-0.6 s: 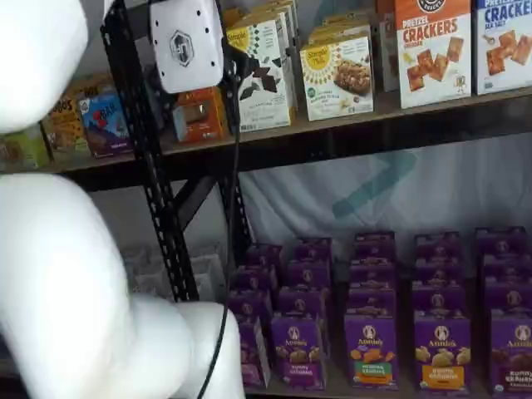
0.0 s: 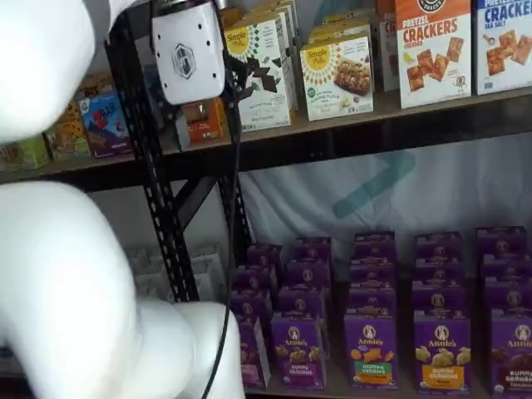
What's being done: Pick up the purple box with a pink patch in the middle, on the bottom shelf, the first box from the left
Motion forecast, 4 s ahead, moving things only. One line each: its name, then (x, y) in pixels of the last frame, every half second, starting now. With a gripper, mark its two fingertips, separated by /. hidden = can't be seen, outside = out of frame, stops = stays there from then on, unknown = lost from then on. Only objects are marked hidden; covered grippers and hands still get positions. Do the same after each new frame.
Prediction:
gripper: (186, 142)/(233, 136) (196, 184)/(239, 178) (203, 220)/(244, 216) (202, 253)/(240, 253) (207, 287)/(243, 288) (212, 309)/(246, 310) (214, 319)/(246, 319) (215, 322)/(246, 322) (221, 324)/(250, 324)

